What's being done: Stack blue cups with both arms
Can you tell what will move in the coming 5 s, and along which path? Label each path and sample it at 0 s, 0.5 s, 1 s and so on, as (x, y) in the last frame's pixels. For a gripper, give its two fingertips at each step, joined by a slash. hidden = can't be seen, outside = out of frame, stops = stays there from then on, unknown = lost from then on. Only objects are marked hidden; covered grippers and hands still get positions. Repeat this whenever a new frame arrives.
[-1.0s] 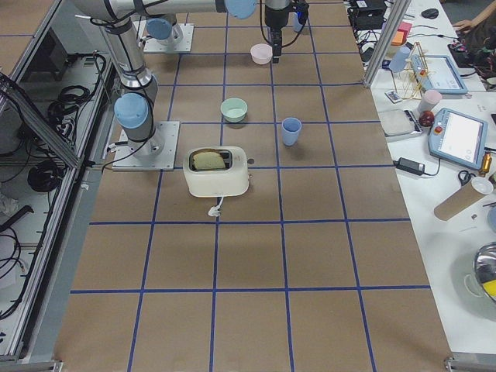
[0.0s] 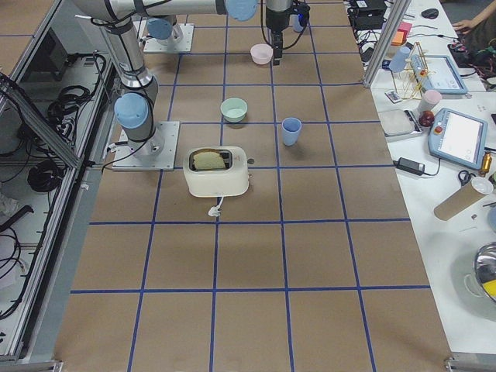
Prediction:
blue cup: (291, 131) (291, 131) (291, 131) (291, 131) (291, 131) (291, 131) (290, 132) (289, 118) (289, 99) (288, 79) (280, 59)
blue cup: (298, 22) hidden hidden hidden hidden (295, 43) hidden hidden hidden (277, 74) (277, 74)
right gripper: (277, 65)/(277, 60) (280, 71)/(280, 65) (284, 77)/(284, 71) (288, 93)/(288, 88) (293, 114)/(292, 108) (297, 135)/(296, 129) (292, 136)/(292, 131) (290, 120)/(290, 116) (289, 100)/(289, 96) (288, 80)/(288, 76) (279, 60)/(279, 56)
left gripper: outside outside outside outside outside (298, 43)/(298, 40) (285, 60)/(285, 56) outside outside outside outside

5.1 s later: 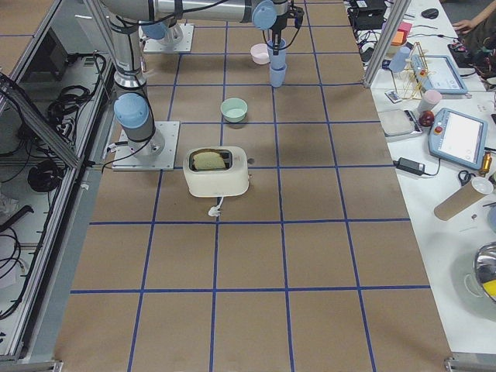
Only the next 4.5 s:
blue cup: (277, 53) (279, 53) (280, 54) (279, 56) (278, 59) (279, 63) (279, 66) stops
right gripper: (276, 54)/(276, 50) (278, 54)/(278, 50) (279, 54)/(279, 50) (278, 55)/(278, 52) (280, 57)/(280, 53) (287, 58)/(287, 53) (288, 59)/(288, 54) (282, 61)/(282, 56) stops

